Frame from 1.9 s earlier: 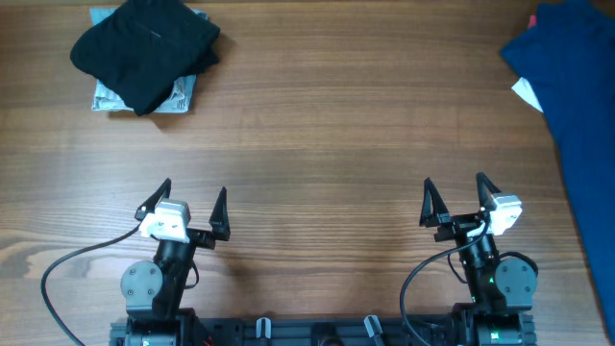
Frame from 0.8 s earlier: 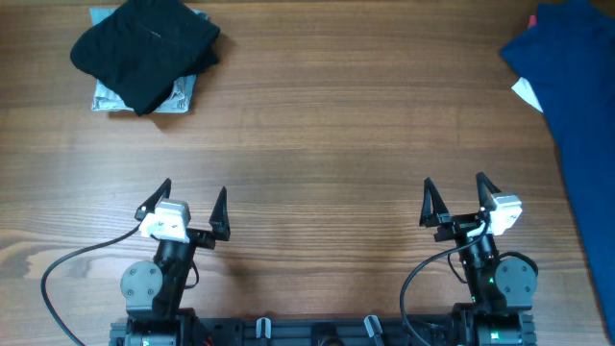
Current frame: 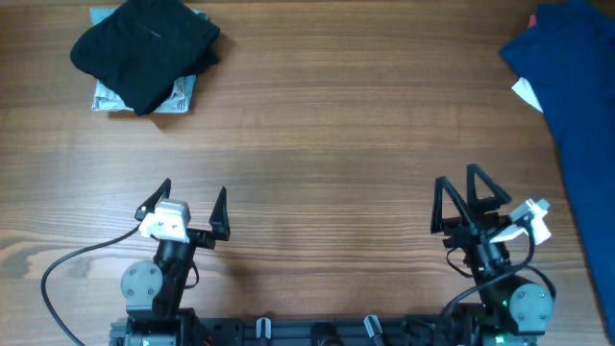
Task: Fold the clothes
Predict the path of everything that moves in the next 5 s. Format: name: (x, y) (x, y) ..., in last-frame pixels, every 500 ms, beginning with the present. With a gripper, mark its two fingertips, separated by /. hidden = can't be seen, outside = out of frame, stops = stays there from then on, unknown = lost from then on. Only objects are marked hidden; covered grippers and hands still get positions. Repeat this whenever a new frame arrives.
blue shirt: (582, 113) (582, 113) (582, 113) (582, 113) (584, 113) (557, 138) (424, 136) (337, 160) (308, 174) stops
robot's right gripper: (443, 180)/(470, 166) (486, 42)/(538, 59) (515, 46)/(562, 56) (508, 56)/(549, 65) (532, 67)/(532, 67) (545, 8)/(546, 8) (270, 65)/(271, 65) (200, 155)/(200, 155) (218, 132)/(248, 130) (446, 114)/(485, 145) (462, 152)/(492, 187)

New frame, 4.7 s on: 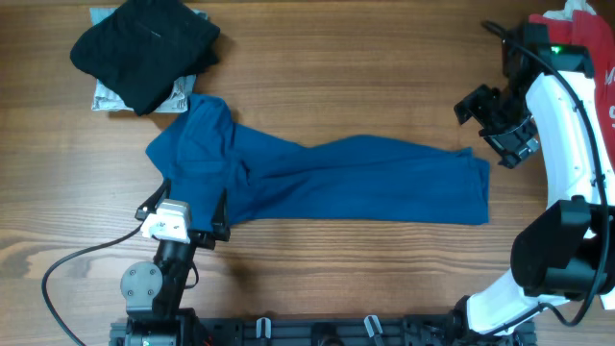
robot's left gripper: (168, 181)/(220, 189) (168, 181)/(220, 189) (168, 181)/(220, 189) (168, 181)/(220, 189) (168, 181)/(220, 189) (168, 181)/(220, 189) (168, 181)/(220, 189) (208, 180)/(253, 223) (218, 116)/(253, 121) (236, 153)/(282, 148) (244, 169)/(268, 159)
robot's right gripper: (465, 125)/(499, 162) (460, 142)/(491, 175) (461, 145)/(484, 166) (464, 155)/(471, 161) (474, 148)/(474, 148) (496, 149)/(497, 150) (502, 149)/(503, 150) (499, 148)/(500, 149) stops

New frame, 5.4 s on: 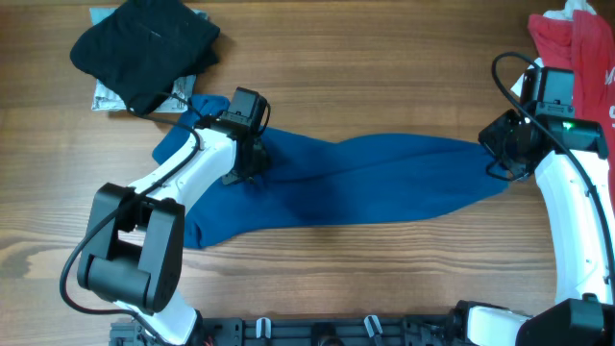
blue shirt: (311, 179) (325, 175) (313, 181) (313, 181) (313, 181) (318, 173) (344, 185) (344, 212) (355, 199) (373, 110) (339, 136)
robot's left gripper: (244, 170)/(251, 167) (211, 161)/(212, 161) (219, 173)/(219, 173) (219, 174)/(220, 174) (219, 174)/(220, 174) (220, 171)/(220, 171) (216, 177)/(216, 177) (199, 84)/(199, 84) (200, 110)/(200, 110) outside (196, 90)/(196, 90)
robot's right gripper: (497, 147)/(499, 148) (495, 143)/(500, 149) (452, 157)/(471, 175) (454, 163)/(469, 175) (454, 167)/(466, 176) (462, 170)/(462, 170) (524, 150)/(524, 150) (586, 116)/(586, 116) (574, 122)/(574, 122) (547, 18)/(548, 18) (584, 79)/(584, 79)

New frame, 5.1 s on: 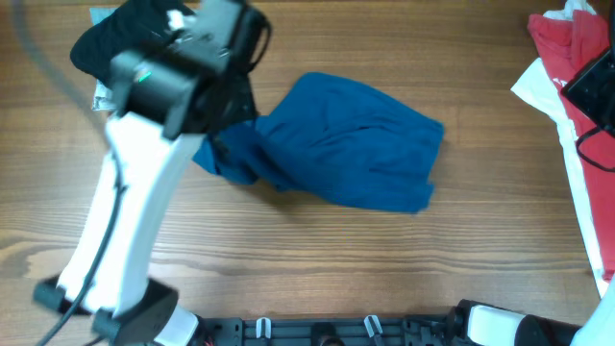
folded black garment: (145, 53) (145, 53) (145, 53) (145, 53) (137, 53) (112, 52) (101, 55) stops
folded light denim garment: (145, 61) (145, 61) (145, 61) (145, 61) (137, 61) (115, 61) (102, 63) stops
robot's left gripper: (215, 103)/(215, 103) (213, 118)/(270, 110) (208, 109)/(244, 101) (229, 51)/(229, 51) (192, 52)/(192, 52) (168, 55)/(168, 55) (150, 61)/(166, 55) (160, 60)/(203, 45) (204, 186)/(263, 167) (263, 223)/(306, 204) (258, 191)/(278, 182)
robot's right gripper: (584, 80)/(584, 80) (476, 96)/(512, 117) (453, 108)/(486, 129) (437, 106)/(468, 123) (417, 110)/(450, 122) (417, 112)/(450, 124) (416, 109)/(451, 122) (431, 123)/(473, 137) (472, 128)/(524, 155) (484, 112)/(529, 142) (482, 115)/(528, 144)

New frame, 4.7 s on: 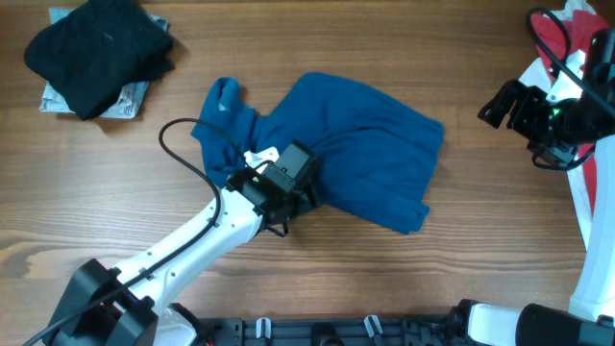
blue shirt: (322, 149) (324, 148) (326, 148) (326, 148) (326, 148) (332, 137) (348, 110) (364, 83) (355, 96) (356, 68) (377, 69)
robot's left gripper: (268, 211)/(307, 195) (265, 183)/(265, 183) (235, 173)/(235, 173) (233, 177)/(234, 177) (233, 178)/(233, 178) (233, 177)/(233, 177) (233, 166)/(233, 166) (225, 25)/(225, 25) (131, 19)/(131, 19) (222, 25)/(222, 25) outside
robot's right gripper: (482, 114)/(527, 144) (479, 119)/(523, 148) (411, 193)/(439, 221) (399, 200)/(430, 224) (409, 202)/(433, 220) (416, 211)/(416, 211) (495, 152)/(495, 152) (490, 27)/(490, 27) (602, 22)/(602, 22) outside outside

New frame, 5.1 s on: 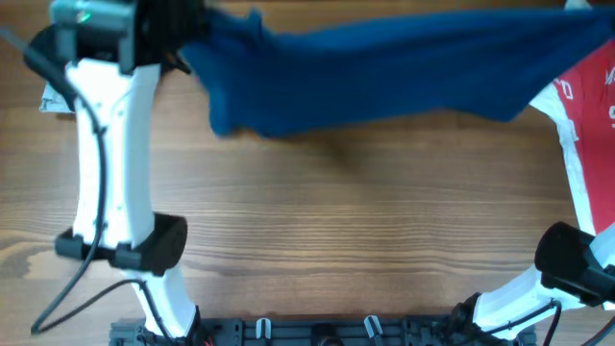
blue shirt: (382, 71) (366, 111) (355, 137) (354, 136) (354, 137) (354, 141) (340, 152) stops
robot's left gripper: (174, 18)/(174, 18) (211, 139)/(222, 137) (206, 138)/(242, 133) (212, 132)/(235, 129) (223, 149)/(223, 149) (254, 207)/(254, 207) (227, 253)/(259, 254) (227, 231)/(281, 228) (229, 228)/(283, 225) stops
robot's right gripper: outside (531, 110)/(533, 111) (489, 135)/(500, 142) (482, 132)/(494, 139) (484, 132)/(492, 138) (480, 134)/(488, 139) (478, 137)/(489, 144) (498, 112)/(525, 134) (494, 130)/(506, 140) (493, 135)/(501, 142) (526, 137)/(526, 137)

